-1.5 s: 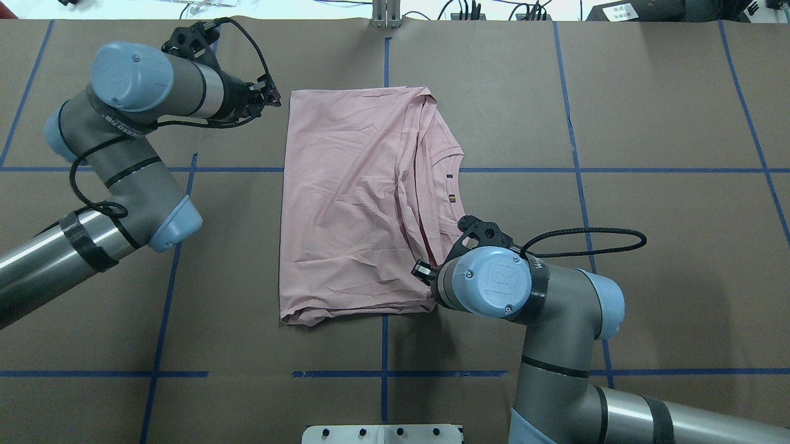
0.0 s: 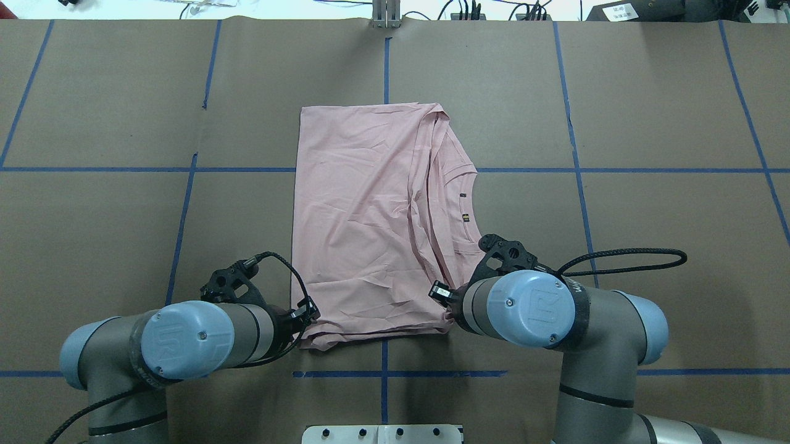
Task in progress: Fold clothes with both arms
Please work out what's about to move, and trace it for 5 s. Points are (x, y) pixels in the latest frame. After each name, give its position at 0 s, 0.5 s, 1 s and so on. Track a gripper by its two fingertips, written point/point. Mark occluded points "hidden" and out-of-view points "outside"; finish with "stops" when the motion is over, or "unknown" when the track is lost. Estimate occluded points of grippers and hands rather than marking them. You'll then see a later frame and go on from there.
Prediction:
pink T-shirt: (380, 226) (381, 227) (382, 228) (387, 242) (393, 259) (397, 236) (399, 222) (398, 210) (397, 203) stops
robot's left gripper: (293, 333)/(314, 318) (291, 340)/(311, 326) (298, 346)/(310, 337) (304, 341)/(305, 340) (298, 353)/(299, 352) (305, 238)/(305, 238) (309, 188)/(309, 188) (304, 155)/(306, 154) (282, 130)/(300, 121) (201, 113)/(223, 109) (13, 87)/(37, 93)
robot's right gripper: (452, 307)/(454, 308) (454, 308)/(456, 309) (453, 308)/(455, 309) (454, 308)/(457, 309) (477, 322)/(480, 323) (450, 225)/(451, 227) (451, 183)/(453, 185) (442, 150)/(443, 151) (460, 102)/(483, 116) (540, 68)/(580, 84) (700, 77)/(743, 74)

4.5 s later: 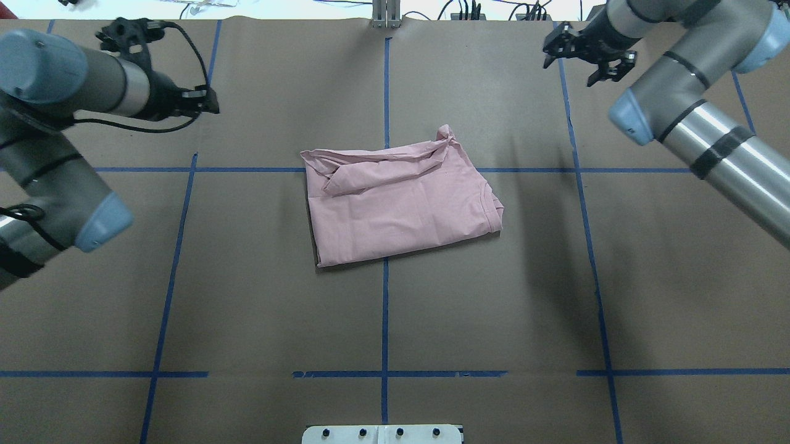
robot's left gripper: (194, 112)/(215, 108) (3, 86)/(27, 93) outside outside outside outside outside stops
robot's right gripper: (547, 68)/(587, 83) (708, 77)/(751, 73) outside outside outside outside outside outside outside outside outside

